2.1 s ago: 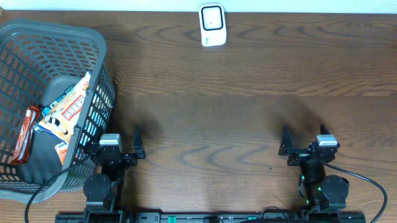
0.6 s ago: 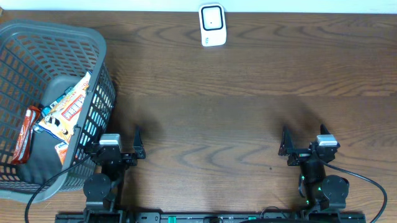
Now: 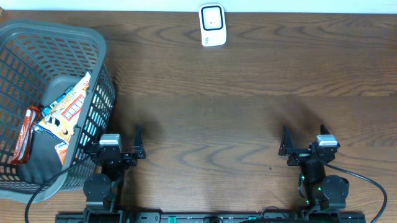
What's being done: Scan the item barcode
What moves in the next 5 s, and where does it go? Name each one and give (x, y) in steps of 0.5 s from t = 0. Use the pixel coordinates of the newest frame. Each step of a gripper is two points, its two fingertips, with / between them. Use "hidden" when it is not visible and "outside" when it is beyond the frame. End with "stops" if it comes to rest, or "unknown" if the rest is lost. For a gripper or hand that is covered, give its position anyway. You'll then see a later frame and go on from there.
blue mouthwash bottle: (57, 110) (57, 110) (57, 110) (57, 110) hidden (57, 110) (57, 110) (57, 110) (56, 106) (55, 102) (54, 102)
robot's left gripper: (102, 127)/(136, 126) (113, 125)/(145, 129) (108, 105)/(145, 117) (102, 84)/(139, 87) (23, 98)/(56, 71) (21, 127)/(33, 96) (56, 130)/(52, 98) (77, 124)/(64, 96) (78, 120)/(78, 118) (41, 91)/(41, 90) (16, 111)/(6, 75)

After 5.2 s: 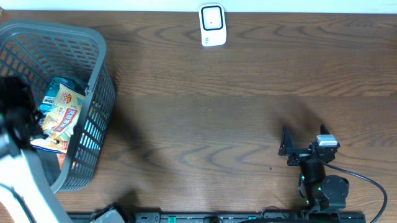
yellow and white snack bag: (63, 119) (63, 119) (64, 119) (63, 116) (43, 64) (156, 92) (211, 125) (211, 125) (207, 125) (204, 126) (201, 126)
robot's left gripper: (31, 118)/(20, 80) (71, 138)/(66, 108) (73, 136)/(73, 108) (69, 122)/(69, 121) (30, 73)/(30, 72) (175, 78)/(176, 78) (211, 127)/(215, 128) (217, 105)/(226, 107) (216, 115)/(217, 115) (208, 122)/(209, 122) (180, 89)/(185, 87)

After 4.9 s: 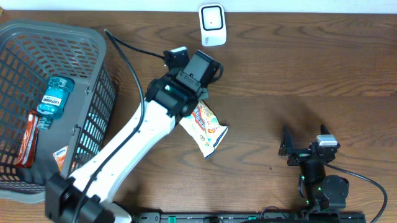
small orange packet: (64, 159) (64, 159) (64, 159) hidden (64, 159) (64, 159) hidden hidden (30, 107) (125, 94) (206, 114)
robot's left gripper: (182, 84)/(192, 81) (195, 124)/(196, 123) (186, 111)/(210, 107) (38, 105)/(64, 72) (34, 154)/(37, 120) (57, 164)/(59, 139) (63, 163)/(60, 142) (60, 157)/(60, 155) (15, 105)/(14, 102) (117, 84)/(118, 81) (219, 105)/(221, 104)

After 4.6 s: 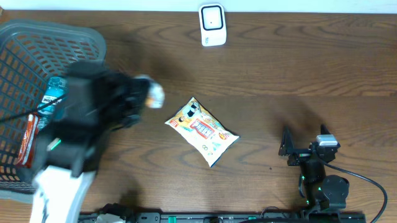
small orange packet: (151, 92) (220, 119) (223, 124) stops
robot's left gripper: (146, 83)/(147, 81) (222, 111)/(224, 110) (223, 118)/(243, 111) (148, 71)/(186, 67) (17, 131)/(28, 91) (74, 135)/(64, 108) (88, 134)/(77, 112) (70, 128)/(67, 102) (53, 123)/(65, 99) (76, 127)/(87, 101) (85, 131)/(94, 104)

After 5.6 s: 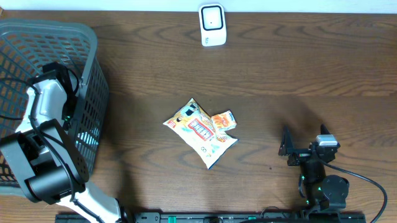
light teal packet: hidden (41, 84) (115, 79) (203, 85) (242, 101) (249, 104) stops
red snack bar: hidden hidden (23, 141) (23, 141) (23, 141) (23, 141) hidden hidden (25, 139) (30, 139) (31, 140)
robot's left gripper: (93, 127)/(93, 125) (47, 97)/(47, 94) (124, 84)/(125, 82) (249, 92)/(251, 91) (241, 108)/(267, 102) (156, 51)/(194, 44) outside/(16, 80) (12, 97)/(43, 79) (20, 98)/(51, 87) (42, 102)/(60, 93) (46, 107)/(62, 97)

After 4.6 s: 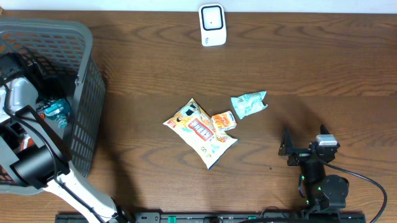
blue mouthwash bottle: (51, 103) (50, 104) (28, 78) (100, 56) (208, 76) (254, 111) stops
robot's left gripper: (43, 102)/(60, 94) (46, 109)/(62, 98) (14, 83)/(31, 68) (68, 42)/(88, 31) (215, 68)/(234, 66) (251, 99)/(269, 100) (246, 95)/(272, 98) (158, 41)/(193, 38) (17, 105)/(45, 77) (17, 147)/(36, 120) (27, 145)/(44, 128)

